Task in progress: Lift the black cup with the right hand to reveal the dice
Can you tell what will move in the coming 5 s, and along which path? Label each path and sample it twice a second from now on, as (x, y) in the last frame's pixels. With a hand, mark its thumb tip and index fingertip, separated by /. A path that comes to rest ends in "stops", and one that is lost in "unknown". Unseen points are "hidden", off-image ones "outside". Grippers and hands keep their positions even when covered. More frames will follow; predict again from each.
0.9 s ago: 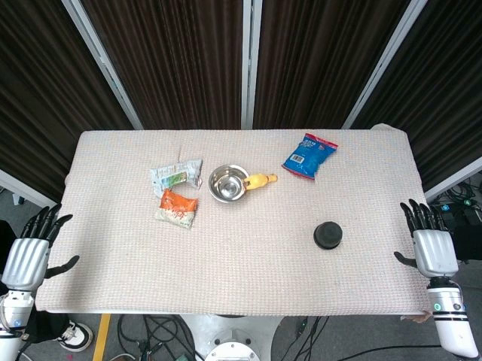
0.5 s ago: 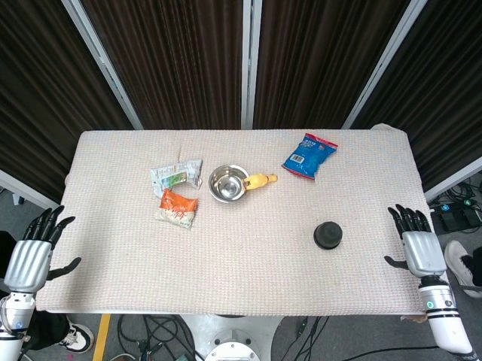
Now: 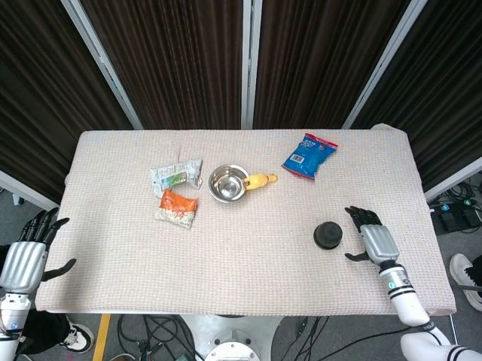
black dice cup: (328, 235) (328, 235) (328, 235) (329, 234) (329, 219) (330, 209) (325, 211) (287, 226) (274, 234) (302, 226) (318, 231)
round black tray with dice: (327, 237) (327, 237) (327, 237) (327, 236) (328, 220) (329, 211) (324, 213) (287, 228) (274, 235) (301, 227) (318, 232)
right robot hand: (345, 254)/(345, 208) (328, 250)/(324, 206) (324, 250)/(321, 207) (324, 249)/(321, 206) (324, 234)/(329, 194) (326, 225)/(332, 189) (322, 227)/(322, 193) (289, 242)/(283, 205) (276, 250)/(270, 213) (300, 241)/(298, 206) (315, 247)/(315, 213)

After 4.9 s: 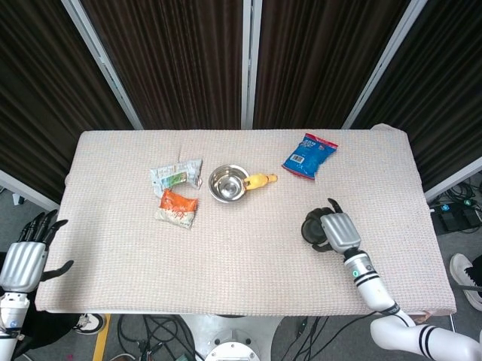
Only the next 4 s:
black dice cup: (315, 230) (330, 234) (327, 237) (327, 237) (327, 237) (326, 235) (341, 227) (358, 226) (363, 229)
round black tray with dice: (315, 232) (329, 235) (326, 238) stops
right robot hand: (313, 246)/(312, 212) (327, 249)/(327, 216) (325, 252)/(318, 208) (326, 252)/(319, 207) (327, 250)/(320, 205) (326, 248)/(320, 202) (340, 240)/(338, 194) (360, 238)/(361, 190) (373, 235)/(377, 186)

